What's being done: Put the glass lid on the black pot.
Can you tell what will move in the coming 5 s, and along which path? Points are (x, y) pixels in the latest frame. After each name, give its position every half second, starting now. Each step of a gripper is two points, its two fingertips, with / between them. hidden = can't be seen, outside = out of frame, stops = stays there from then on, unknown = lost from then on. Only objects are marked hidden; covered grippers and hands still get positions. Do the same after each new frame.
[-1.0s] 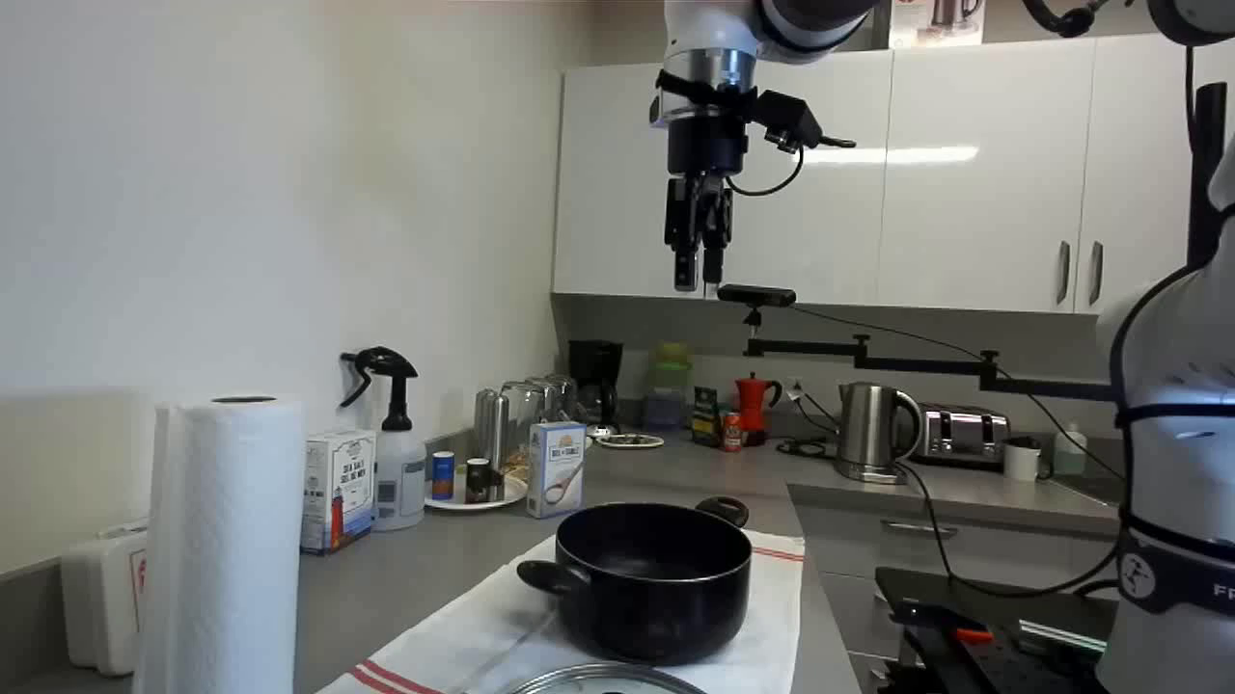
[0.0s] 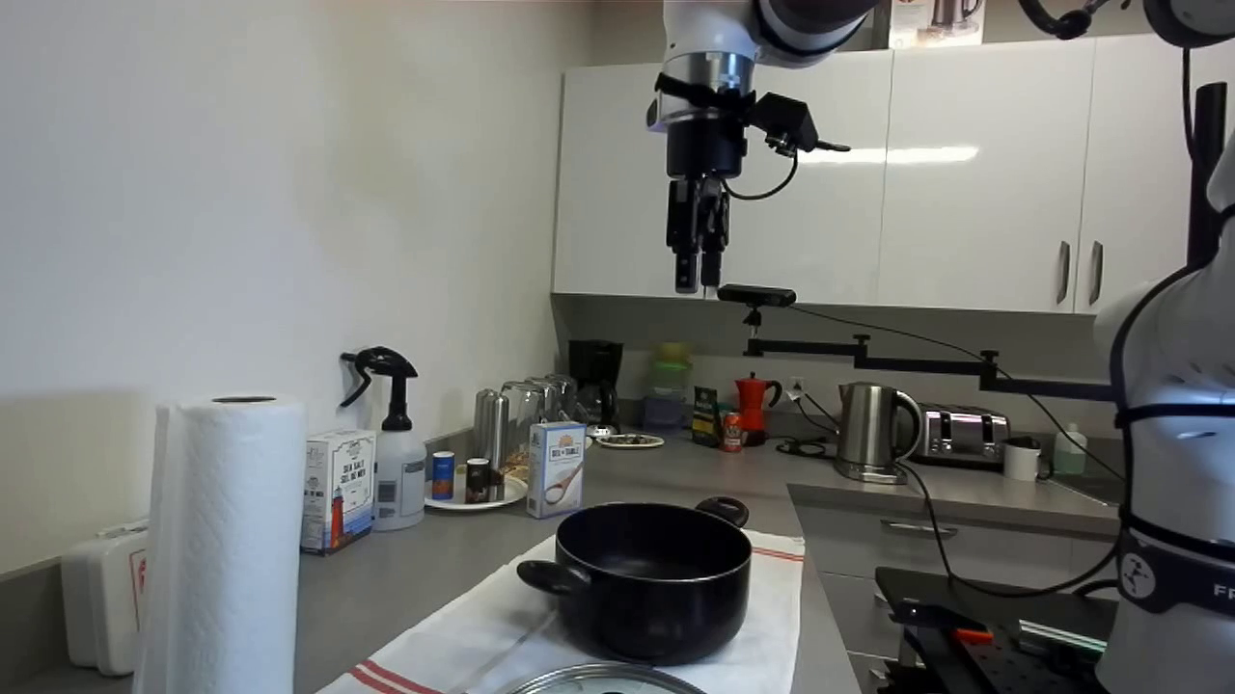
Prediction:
gripper: (707, 286)/(684, 295) (687, 339)/(680, 346) (674, 417)/(684, 433) (646, 506)/(668, 540) (622, 586)/(653, 634) (617, 637)/(656, 692) (604, 675)/outside outside outside outside (600, 655)/(632, 683)

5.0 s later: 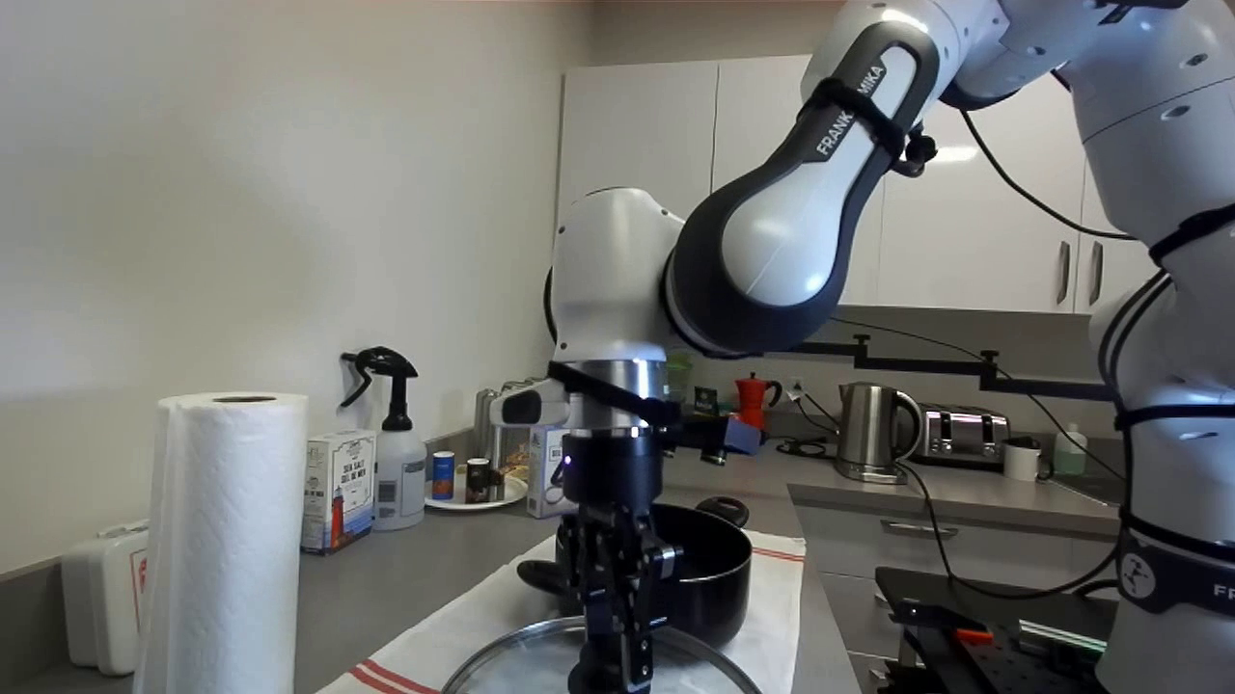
glass lid: (600, 692) (598, 640) (606, 584) (623, 535) (640, 514) (653, 514) (666, 513) (662, 521) (658, 530) stops
gripper: (600, 655)/(632, 683) (599, 574)/(627, 596) (606, 519)/(622, 536) (625, 488)/(631, 501) (650, 469)/(651, 477) (665, 474)/(663, 479) (673, 478)/(670, 483) (669, 486)/(666, 492) (665, 495)/(661, 503) stops

